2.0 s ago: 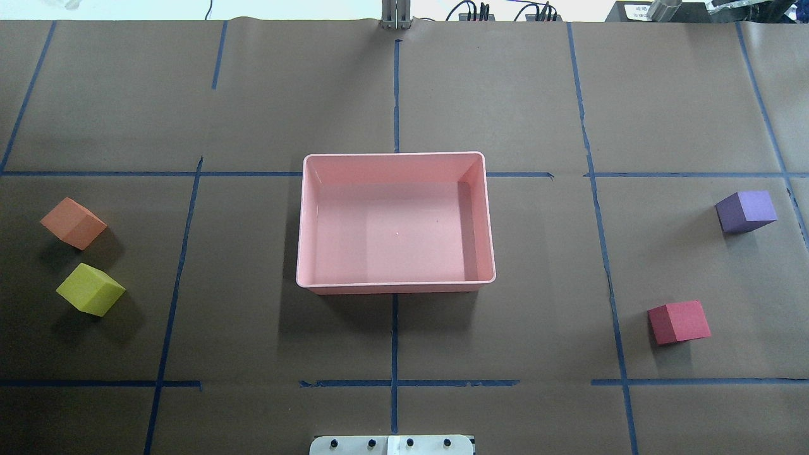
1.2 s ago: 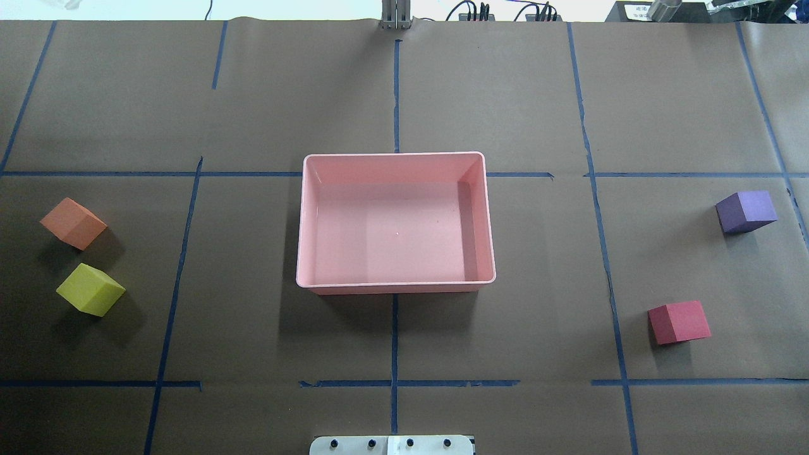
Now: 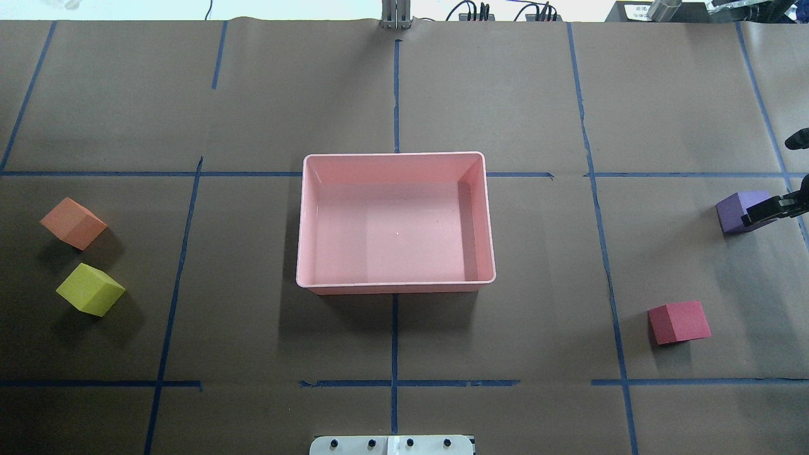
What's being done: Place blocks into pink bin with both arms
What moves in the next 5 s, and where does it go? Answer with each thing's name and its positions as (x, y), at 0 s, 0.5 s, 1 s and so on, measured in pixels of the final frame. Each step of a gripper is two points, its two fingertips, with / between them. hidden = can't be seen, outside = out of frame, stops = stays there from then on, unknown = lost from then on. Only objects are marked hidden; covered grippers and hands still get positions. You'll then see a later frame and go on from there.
purple block: (746, 211) (746, 211) (745, 210) (667, 187) (529, 191) (477, 224) (437, 249) stops
robot's left gripper: outside outside outside outside outside outside outside outside (16, 189)/(46, 214) (49, 210)/(78, 233) (60, 214)/(88, 234)
robot's right gripper: (746, 221)/(788, 213) (731, 223)/(770, 215) (719, 212)/(745, 206) (623, 184)/(649, 181) (494, 183)/(524, 187) (417, 216)/(453, 222) (397, 221)/(450, 230) (436, 192)/(489, 199) (491, 184)/(543, 186) (501, 186)/(554, 188) (504, 187)/(556, 189)

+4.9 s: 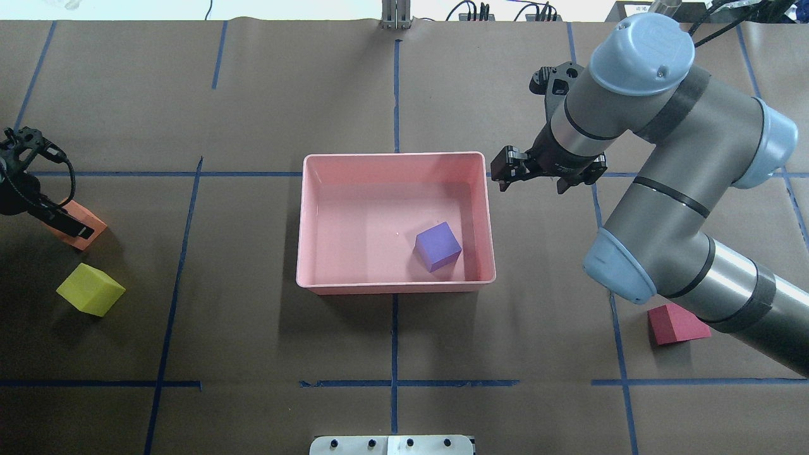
orange block: (73, 224) (89, 218) (157, 155) (229, 151) (280, 174) (338, 236) (330, 261) stops
red block: (679, 322) (679, 322) (679, 322) (679, 322) (679, 322) (679, 322) (679, 322) (679, 322) (668, 317) (601, 284) (526, 247)
robot's left gripper: (59, 213)/(87, 234) (93, 201)/(110, 212) (152, 154)/(172, 160) (222, 150)/(246, 151) (296, 189)/(326, 190) (313, 218)/(365, 220) (313, 220)/(365, 222) (313, 220)/(366, 222) (312, 220)/(365, 223) (293, 225)/(344, 233) (230, 219)/(276, 240)
robot's right gripper: (503, 186)/(555, 189) (508, 182)/(560, 183) (535, 176)/(587, 174) (604, 197)/(655, 188) (650, 227)/(699, 216) (649, 256)/(698, 249) (656, 293)/(704, 287) (662, 328)/(710, 319) (658, 334)/(689, 328) (604, 302)/(635, 297) (518, 249)/(554, 250)

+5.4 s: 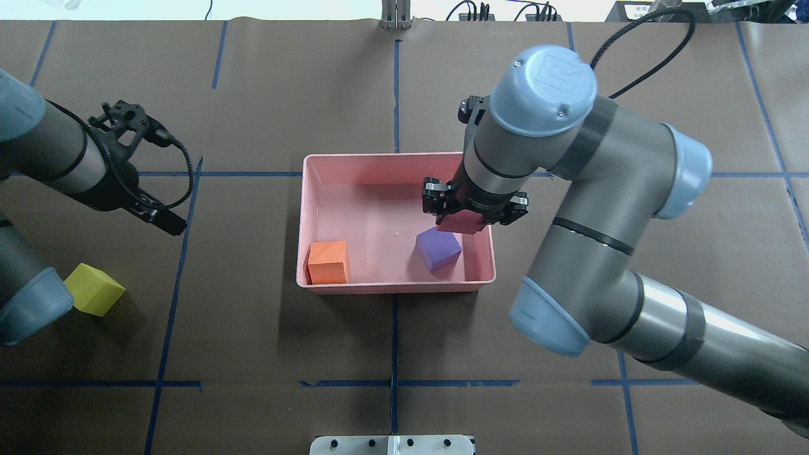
red block: (463, 216) (383, 231) (371, 251) stops
yellow block: (91, 289) (91, 289) (91, 289) (91, 289) (93, 291) (95, 291) (117, 257) (142, 220) (216, 198) (313, 193) (330, 208)
robot's left gripper: (141, 202)/(181, 228) (71, 209)/(109, 238) (34, 240)/(75, 265) (55, 271)/(94, 294) (66, 282)/(104, 305) (73, 282)/(110, 304) (88, 285)/(112, 299) (114, 234)/(140, 246) (198, 186)/(231, 193) (303, 191)/(342, 190) (242, 183)/(298, 188)
robot's right gripper: (441, 220)/(477, 226) (364, 223)/(405, 231) (355, 228)/(409, 238) (375, 235)/(428, 245) (387, 240)/(441, 249) (397, 237)/(451, 246) (448, 193)/(502, 200) (556, 173)/(609, 170) (700, 182)/(750, 169) outside outside

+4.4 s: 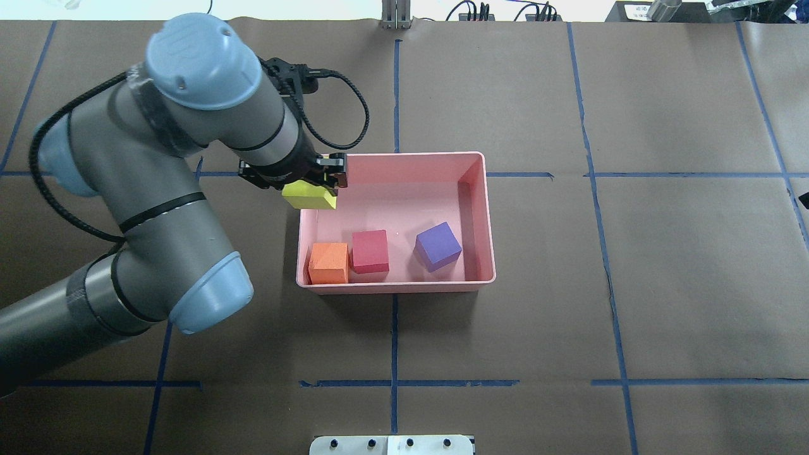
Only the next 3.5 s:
yellow block: (310, 191) (327, 205) (339, 215) stops
robot's left gripper: (288, 190)/(326, 190) (261, 187)/(317, 190) (123, 156)/(175, 174) outside outside outside stops
robot's right gripper: (798, 201)/outside outside outside outside stops

